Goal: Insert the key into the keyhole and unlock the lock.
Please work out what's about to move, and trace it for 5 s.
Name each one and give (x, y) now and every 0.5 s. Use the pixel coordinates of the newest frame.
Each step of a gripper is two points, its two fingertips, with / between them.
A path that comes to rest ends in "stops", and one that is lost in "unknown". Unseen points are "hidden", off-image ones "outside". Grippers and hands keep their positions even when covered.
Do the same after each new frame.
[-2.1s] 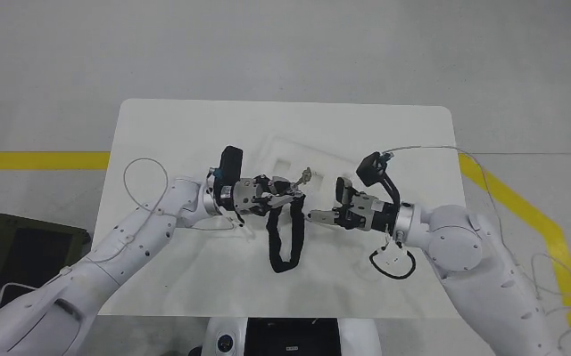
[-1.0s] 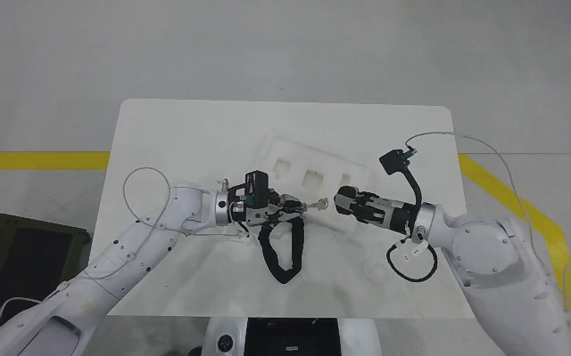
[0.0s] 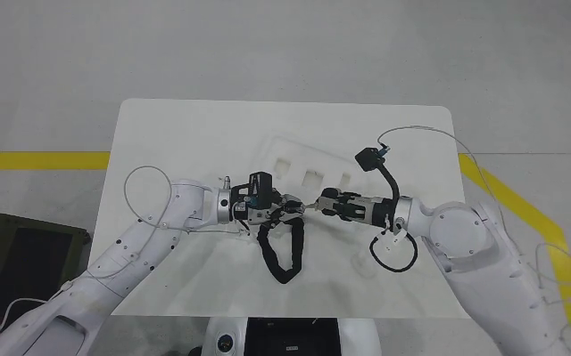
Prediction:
silver key: (315, 206) (311, 206) (310, 202) (310, 197) (309, 199) (306, 203) (305, 204) (304, 205) (304, 206) (301, 202) (297, 195)
robot's left gripper: (303, 205)/(303, 213) (302, 205)/(302, 213) (300, 203)/(300, 211) (301, 200)/(301, 208) (299, 205)/(299, 213) (296, 207)/(295, 214) (295, 207)/(294, 214) (295, 207)/(294, 214) (295, 207)/(294, 214) (293, 206)/(292, 214) (287, 196)/(287, 203)
robot's right gripper: (316, 200)/(316, 200) (309, 202)/(309, 201) (304, 199)/(322, 189) (309, 229)/(336, 181) (303, 235)/(329, 177) (298, 224)/(309, 193) (300, 210)/(304, 198) (297, 213)/(302, 202) (296, 212)/(301, 204) (290, 225)/(314, 192) (295, 227)/(325, 180)

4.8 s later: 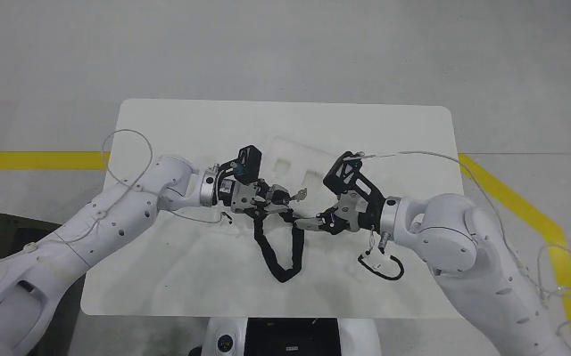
silver key: (299, 195) (295, 195) (297, 200) (299, 205) (300, 207) (299, 207) (299, 207) (300, 205) (301, 202) (302, 198) (304, 195)
robot's right gripper: (295, 227)/(325, 180) (298, 234)/(322, 180) (302, 239)/(312, 173) (297, 222)/(301, 189) (296, 212)/(298, 199) (292, 215)/(295, 202) (288, 213)/(291, 202) (284, 225)/(295, 188) (289, 221)/(316, 163) (303, 180)/(304, 179) (295, 179)/(295, 179)

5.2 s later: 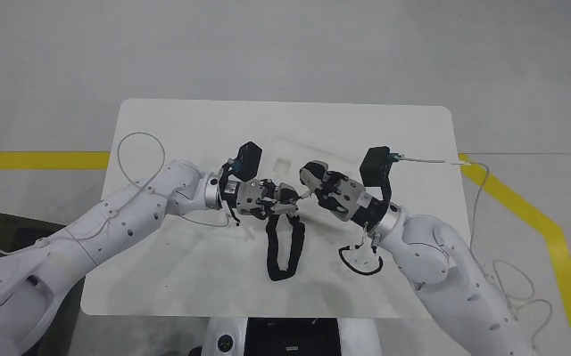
silver key: (305, 194) (302, 187) (299, 186) (296, 186) (294, 190) (299, 200) (300, 203) (298, 202) (293, 197) (285, 190) (281, 186)
robot's left gripper: (299, 200)/(298, 208) (297, 195)/(296, 202) (296, 193)/(296, 200) (295, 193)/(295, 200) (293, 197)/(292, 204) (297, 205)/(295, 212) (298, 207)/(296, 214) (297, 205)/(295, 213) (295, 202)/(294, 207) (290, 196)/(289, 201) (289, 182)/(289, 187)
robot's right gripper: (298, 171)/(298, 170) (304, 169)/(305, 169) (300, 167)/(301, 166) (300, 166)/(300, 166) (299, 216)/(315, 172) (297, 219)/(304, 185) (297, 204)/(298, 203) (295, 206)/(295, 205) (288, 217)/(303, 178) (287, 231)/(312, 169) (283, 235)/(310, 175)

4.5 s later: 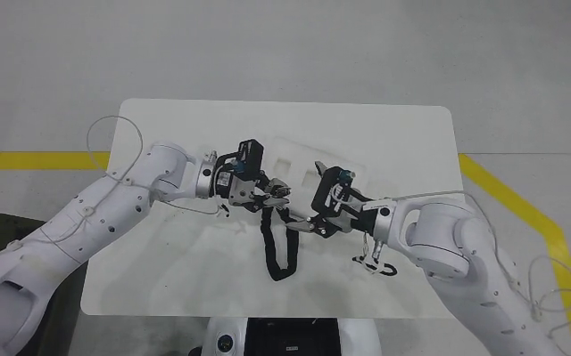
black sleeved chain lock: (280, 233) (282, 230) (283, 227) (285, 225) (285, 226) (287, 227) (289, 226) (290, 224) (294, 222) (303, 221) (307, 221)
silver key: (285, 190) (281, 186) (278, 181) (273, 176) (275, 178) (281, 182) (280, 174) (277, 163) (274, 155) stops
robot's left gripper: (290, 196)/(289, 201) (289, 182)/(289, 187) (292, 185)/(292, 190) (286, 179)/(285, 184) (289, 184)/(289, 185) (296, 187)/(296, 187) (299, 182)/(298, 192) (289, 157)/(288, 213) (262, 136)/(270, 183) (224, 119)/(245, 172) (196, 121)/(225, 169)
robot's right gripper: (287, 231)/(312, 169) (283, 235)/(310, 175) (277, 215)/(292, 191) (289, 198)/(289, 197) (288, 204)/(294, 195) (278, 212)/(290, 192) (282, 199)/(283, 197) (284, 195)/(285, 193) (304, 182)/(306, 180) (339, 181)/(340, 180) (334, 185)/(361, 173)

